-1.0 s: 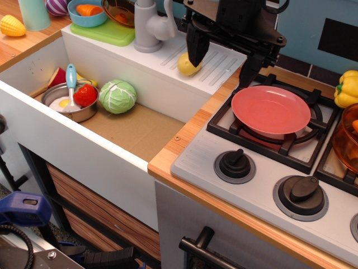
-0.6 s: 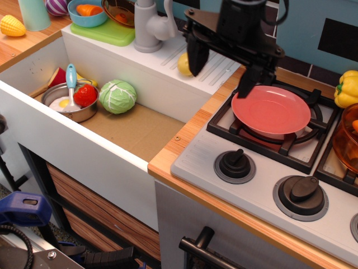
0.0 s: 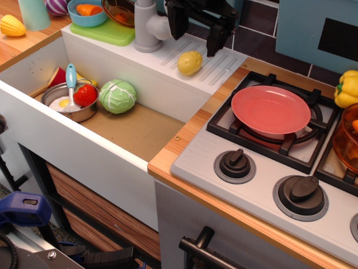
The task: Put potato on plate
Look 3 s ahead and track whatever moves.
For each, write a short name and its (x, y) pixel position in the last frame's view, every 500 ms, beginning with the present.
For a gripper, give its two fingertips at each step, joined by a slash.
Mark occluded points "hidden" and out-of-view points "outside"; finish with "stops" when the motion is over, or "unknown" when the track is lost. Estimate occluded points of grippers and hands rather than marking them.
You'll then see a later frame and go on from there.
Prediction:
yellow toy potato: (190, 63) (189, 63) (186, 62) (183, 61) (197, 54) (235, 45) (253, 63)
black robot gripper: (177, 39)/(210, 55) (178, 44)/(205, 58) (174, 52)/(198, 64) (171, 60)/(191, 70) (183, 55)/(205, 67) (218, 47)/(246, 59) (234, 65)/(265, 78)

